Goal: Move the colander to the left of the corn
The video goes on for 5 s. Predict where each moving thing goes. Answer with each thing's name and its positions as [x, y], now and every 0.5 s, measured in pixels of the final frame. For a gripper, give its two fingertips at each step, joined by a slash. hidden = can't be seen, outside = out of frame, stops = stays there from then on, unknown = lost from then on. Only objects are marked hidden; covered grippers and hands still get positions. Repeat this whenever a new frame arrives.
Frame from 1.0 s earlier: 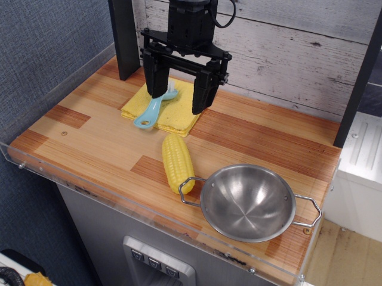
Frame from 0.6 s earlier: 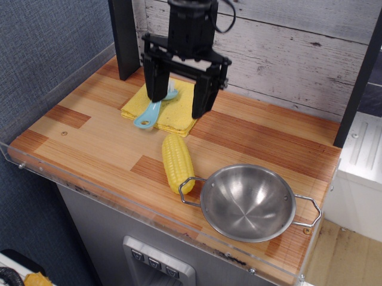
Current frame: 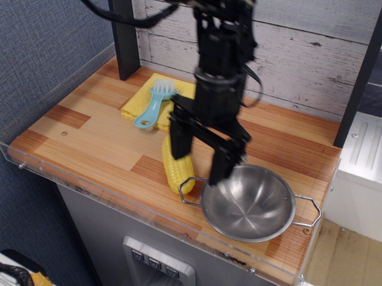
steel colander with two handles: [248, 203] [248, 203] [248, 203] [253, 204] [254, 177] [232, 100] [154, 47] [95, 70] [82, 108] [85, 116] [84, 120]
black robot gripper: [180, 157]/[214, 184] [191, 173]/[217, 200] [205, 176]/[224, 196] [214, 182]/[223, 190] [214, 154]/[220, 159] [191, 78]/[197, 82] [117, 35]/[122, 37] [60, 58]/[66, 60] [49, 96]/[55, 98] [51, 106]/[60, 110] [44, 101]/[69, 110]

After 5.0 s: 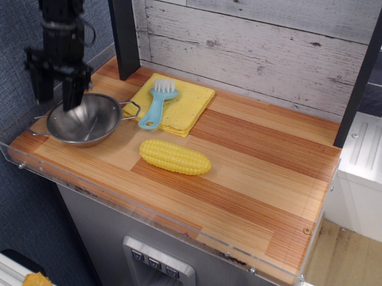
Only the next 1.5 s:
black robot gripper: [44, 101]/[69, 110] [59, 34]/[102, 46] [134, 37]/[179, 49] [163, 74]/[208, 86]

